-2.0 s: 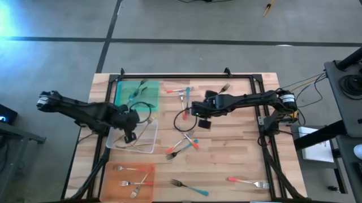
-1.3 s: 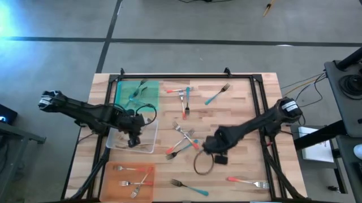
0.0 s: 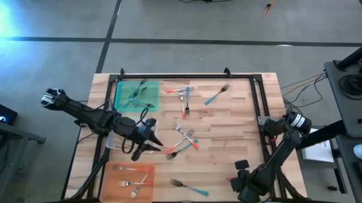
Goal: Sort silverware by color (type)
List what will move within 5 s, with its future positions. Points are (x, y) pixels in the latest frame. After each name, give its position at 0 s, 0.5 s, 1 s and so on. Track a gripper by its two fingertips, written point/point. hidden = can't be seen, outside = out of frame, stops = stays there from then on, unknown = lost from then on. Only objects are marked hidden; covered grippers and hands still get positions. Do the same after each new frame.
red-handled silver fork: (248, 182) (248, 182) (244, 179) (232, 171) (215, 149) (207, 125) (202, 107) (198, 99) (194, 95) (191, 94) (189, 93)
robot's left gripper: (163, 146)/(161, 150) (163, 147)/(162, 151) (165, 148)/(163, 152) (158, 148)/(157, 152) (165, 113)/(167, 117) (144, 98)/(147, 101) (157, 101)/(158, 104) (159, 88)/(160, 90) (174, 92)/(176, 97) (172, 86)/(174, 91) (175, 84)/(177, 88)
robot's right gripper: (243, 184)/(241, 180) (242, 182)/(241, 179) (241, 181)/(241, 181) (221, 167)/(221, 166) (200, 145)/(200, 145) (197, 120)/(197, 120) (190, 106)/(190, 106) (185, 96)/(185, 96) (181, 89)/(181, 89) (179, 88)/(179, 88) (178, 87)/(178, 87)

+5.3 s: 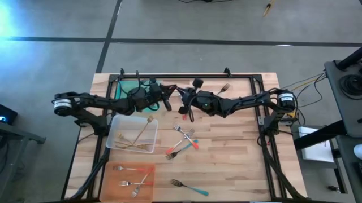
red-handled silver fork: (189, 93) (183, 87) (149, 107) (137, 157) (137, 162) (136, 168) (135, 173) stops
robot's left gripper: (177, 86)/(177, 87) (171, 84)/(171, 84) (149, 98)/(149, 98) (139, 149)/(139, 149) (121, 168)/(121, 168) (130, 174)/(131, 175) (137, 172)/(138, 177) (156, 153)/(159, 159) (156, 127)/(159, 132) (169, 116)/(170, 121) (178, 110)/(180, 115)
robot's right gripper: (178, 88)/(178, 88) (181, 88)/(184, 83) (202, 95)/(205, 90) (208, 103)/(211, 99) (207, 114)/(210, 110) (205, 119)/(208, 115) (205, 124)/(207, 120) (212, 135)/(214, 131) (215, 128)/(218, 124) (214, 110)/(217, 106) (217, 104)/(215, 100)

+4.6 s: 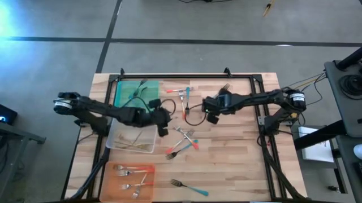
teal-handled dark fork: (217, 94) hidden (217, 94) (217, 94) (216, 91) (207, 84) (198, 77) (195, 76) (185, 80) (182, 75) (174, 73)
robot's left gripper: (170, 113)/(172, 119) (180, 108)/(181, 114) (183, 102)/(185, 107) (180, 88)/(182, 94) (177, 82)/(180, 87) (169, 77)/(172, 81) (147, 64)/(151, 68) (149, 70)/(151, 74) (166, 75)/(168, 79) (165, 69)/(168, 72) (167, 65)/(170, 69)
robot's right gripper: (214, 107)/(216, 103) (217, 102)/(215, 98) (220, 97)/(218, 93) (220, 96)/(218, 93) (218, 93)/(218, 93) (202, 84)/(202, 84) (198, 78)/(198, 78) (196, 76)/(196, 76) (183, 79)/(183, 79) (179, 71)/(179, 71) (172, 69)/(172, 69)

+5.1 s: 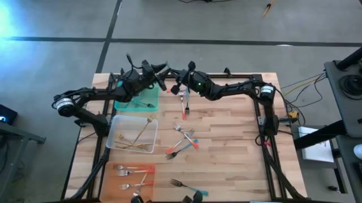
teal-handled dark fork: (173, 73) (172, 73) (172, 73) (147, 85) (134, 95) (133, 97) stops
red-handled silver fork: (183, 105) (183, 105) (183, 105) (183, 105) (183, 105) (183, 105) (183, 105) (183, 105) (182, 105) (181, 103) (176, 91)
robot's left gripper: (167, 65)/(170, 68) (165, 63)/(168, 66) (166, 64)/(167, 64) (158, 67)/(158, 67) (136, 82)/(136, 82) (142, 86)/(143, 87) (149, 84)/(151, 86) (144, 83)/(145, 85) (141, 83)/(142, 85) (144, 87)/(145, 89) (153, 93)/(154, 95)
robot's right gripper: (171, 70)/(171, 70) (170, 70)/(170, 70) (170, 70)/(170, 69) (171, 72)/(174, 68) (185, 86)/(187, 81) (185, 92)/(187, 87) (183, 99)/(186, 95) (181, 100)/(184, 97) (180, 100)/(181, 99) (175, 99)/(175, 99) (171, 86)/(171, 86)

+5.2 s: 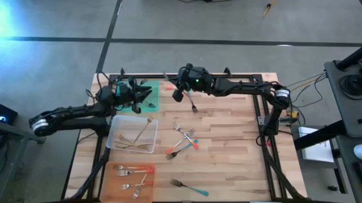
red-handled silver fork: (174, 85) (170, 81) (168, 81) (167, 82) (167, 82) (167, 83) (166, 82) (159, 89) (144, 120) (131, 161) (127, 183)
robot's left gripper: (152, 88)/(152, 90) (163, 84)/(164, 86) (167, 83)/(167, 85) (173, 85)/(173, 89) (174, 86)/(173, 92) (175, 89)/(174, 90) (175, 89)/(175, 89) (167, 93)/(167, 93) (145, 127)/(145, 127) (129, 166)/(129, 166) (129, 179)/(130, 180)
robot's right gripper: (169, 80)/(169, 80) (166, 77)/(166, 77) (163, 80)/(163, 80) (163, 81)/(163, 81) (163, 81)/(163, 81) (163, 82)/(163, 82) (164, 84)/(164, 81) (185, 92)/(185, 87) (193, 103)/(193, 100) (193, 113)/(194, 110) (192, 126)/(192, 124)

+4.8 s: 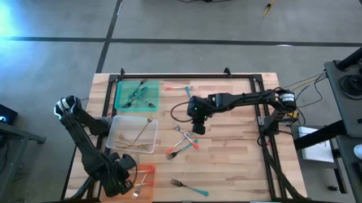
red-handled silver fork: (126, 179) (129, 189) (131, 189) (132, 189) stops
red-handled silver fork: (180, 142) (180, 142) (180, 142) (180, 142) (180, 141) (179, 141) (179, 141) (178, 141) (174, 140) stops
robot's left gripper: (128, 176)/(128, 176) (142, 181)/(143, 186) (154, 166)/(155, 171) (151, 160)/(152, 164) (150, 161)/(151, 165) (149, 161)/(150, 165) (148, 162)/(150, 166) (148, 163)/(149, 167) stops
robot's right gripper: (192, 122)/(192, 120) (192, 128)/(192, 126) (194, 131)/(194, 127) (190, 134)/(191, 129) (188, 138)/(190, 134) (187, 139)/(189, 135) (183, 136)/(185, 133) (183, 134)/(185, 131) (177, 137)/(179, 134) (180, 134)/(180, 134) (181, 133)/(182, 133)

